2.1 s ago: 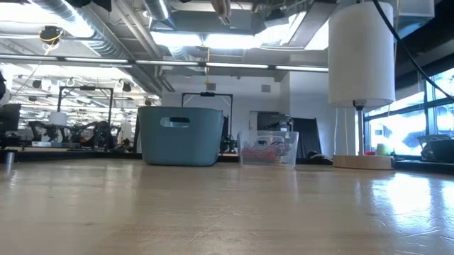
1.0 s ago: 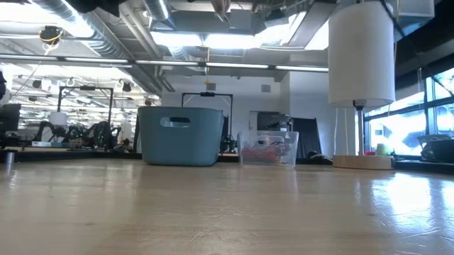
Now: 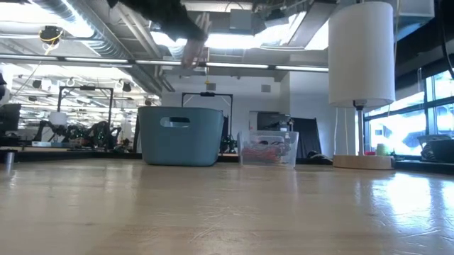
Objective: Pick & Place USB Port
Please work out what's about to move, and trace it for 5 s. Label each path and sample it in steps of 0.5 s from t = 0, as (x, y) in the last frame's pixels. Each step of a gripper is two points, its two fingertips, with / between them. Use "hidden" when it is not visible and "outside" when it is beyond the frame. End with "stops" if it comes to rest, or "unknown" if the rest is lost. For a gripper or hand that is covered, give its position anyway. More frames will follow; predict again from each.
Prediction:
white coiled USB cable: (196, 41) (192, 98) (186, 113) (181, 127) stops
robot's left gripper: (207, 38)/(207, 37) (194, 101)/(194, 101) (191, 124)/(191, 124) (187, 140)/(187, 140) (192, 138)/(192, 138) (188, 127)/(187, 127) (190, 87)/(191, 85) outside outside outside outside
robot's right gripper: outside (337, 5)/(335, 7) (338, 5)/(337, 8) (338, 5)/(337, 8) (338, 5)/(338, 8) (342, 6)/(340, 9) (344, 6)/(342, 10) outside/(350, 2) outside outside outside

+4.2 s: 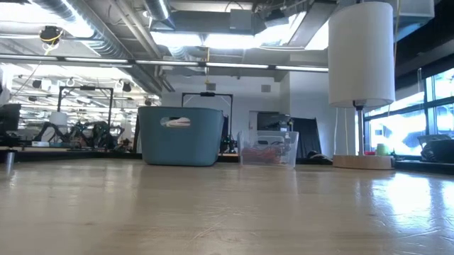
robot's left gripper: outside outside outside (121, 20)/(121, 19) (133, 28)/(133, 28) (119, 18)/(119, 18) (115, 43)/(115, 43) (128, 72)/(128, 72) (130, 94)/(130, 94) (130, 91)/(130, 90) (125, 55)/(125, 55)
robot's right gripper: outside outside outside (357, 40)/(357, 40) (341, 26)/(341, 26) outside (378, 32)/(378, 32) (361, 59)/(361, 59) (353, 72)/(353, 73) (353, 70)/(353, 70) (351, 76)/(352, 76)

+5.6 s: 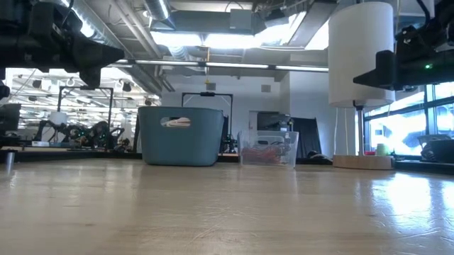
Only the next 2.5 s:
robot's right gripper: (353, 81)/(354, 81) (347, 71)/(346, 72) (352, 66)/(351, 67) stops

